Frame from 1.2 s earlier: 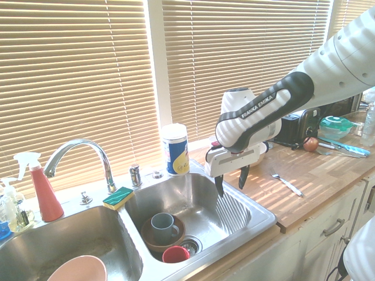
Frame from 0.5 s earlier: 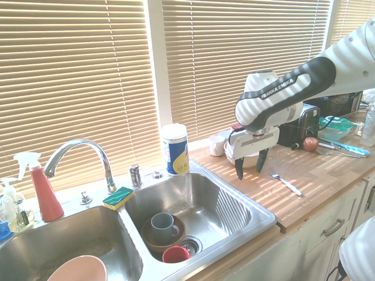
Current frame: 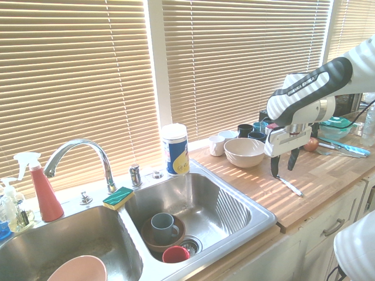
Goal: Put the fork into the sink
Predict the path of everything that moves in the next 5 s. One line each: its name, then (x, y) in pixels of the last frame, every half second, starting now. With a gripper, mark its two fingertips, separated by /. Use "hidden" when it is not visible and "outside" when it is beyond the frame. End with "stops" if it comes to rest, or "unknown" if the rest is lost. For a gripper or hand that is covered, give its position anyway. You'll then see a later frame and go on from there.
silver fork: (287, 183) (287, 183) (287, 183) (287, 183) (287, 183) (286, 183) (285, 173) (262, 159) (226, 167) (208, 193) (190, 218)
robot gripper: (275, 177)/(290, 170) (279, 184)/(296, 177) (279, 187)/(296, 181) (281, 186)/(294, 181) (283, 186)/(289, 183) (284, 185)/(288, 183) (283, 174)/(287, 173) (260, 161)/(264, 159) (224, 170)/(228, 168) (207, 195)/(211, 193) (189, 220)/(193, 218)

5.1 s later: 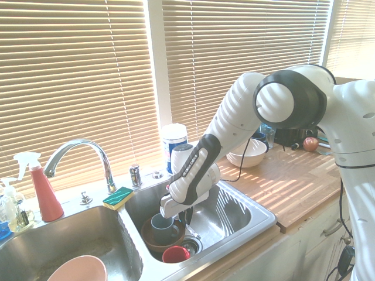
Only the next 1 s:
robot gripper: (184, 227)/(188, 224) (186, 231)/(190, 229) (183, 235)/(192, 230)

